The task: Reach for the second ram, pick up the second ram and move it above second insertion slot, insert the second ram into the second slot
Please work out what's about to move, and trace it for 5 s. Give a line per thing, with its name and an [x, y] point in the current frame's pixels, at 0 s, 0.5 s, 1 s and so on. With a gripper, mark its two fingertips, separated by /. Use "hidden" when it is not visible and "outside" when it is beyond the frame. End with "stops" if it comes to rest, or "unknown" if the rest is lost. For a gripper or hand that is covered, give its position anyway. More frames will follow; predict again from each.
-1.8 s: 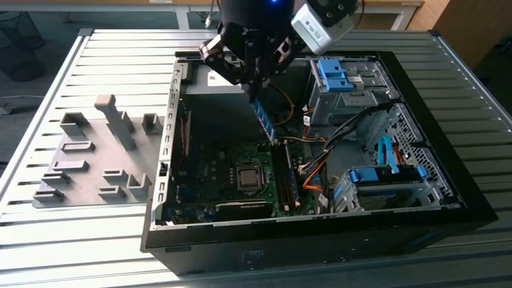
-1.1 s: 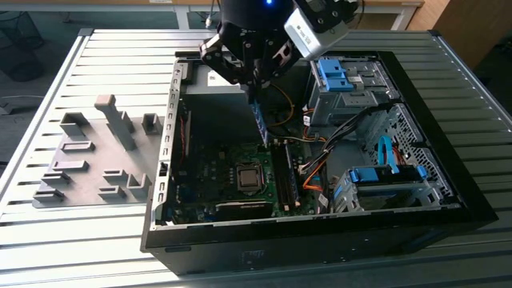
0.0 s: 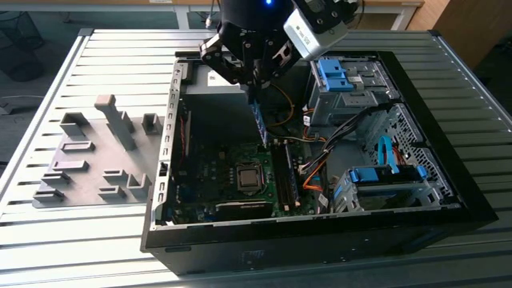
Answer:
blue RAM stick: [257, 108] [257, 109] [261, 109] [263, 109] [264, 109] [267, 111] [269, 112] [271, 112] [271, 113] [272, 115] [272, 118]
gripper: [253, 106]/[251, 106] [254, 106]/[252, 106] [258, 107]/[255, 107] [261, 107]/[258, 107] [261, 107]/[259, 107] [263, 108]/[261, 108] [269, 109]/[266, 109] [269, 110]/[267, 110] stops

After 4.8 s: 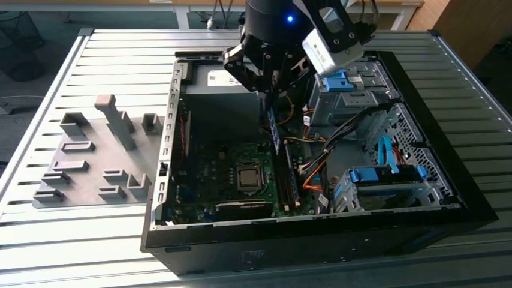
blue RAM stick: [272, 116] [272, 120] [273, 124] [276, 129] [279, 132] [280, 135] [280, 135] [280, 135] [280, 137] [281, 140] [281, 144]
gripper: [270, 112]/[268, 113] [270, 116]/[268, 116] [270, 120]/[268, 120] [273, 123]/[271, 124] [277, 126]/[274, 127] [278, 128]/[275, 129] [278, 129]/[275, 129] [278, 129]/[275, 129] [278, 129]/[276, 130] [279, 133]/[276, 133] [279, 137]/[276, 137]

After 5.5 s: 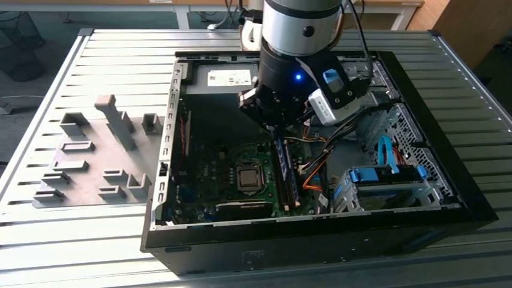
blue RAM stick: [281, 147] [281, 148] [281, 148] [282, 149] [283, 152] [283, 155] [282, 159] [282, 162] [283, 164] stops
gripper: [278, 141]/[276, 141] [278, 141]/[276, 142] [278, 141]/[276, 142] [279, 142]/[276, 142] [280, 145]/[278, 145] [281, 148]/[279, 148] [280, 152]/[278, 152] [280, 156]/[278, 156] [282, 158]/[280, 159] stops

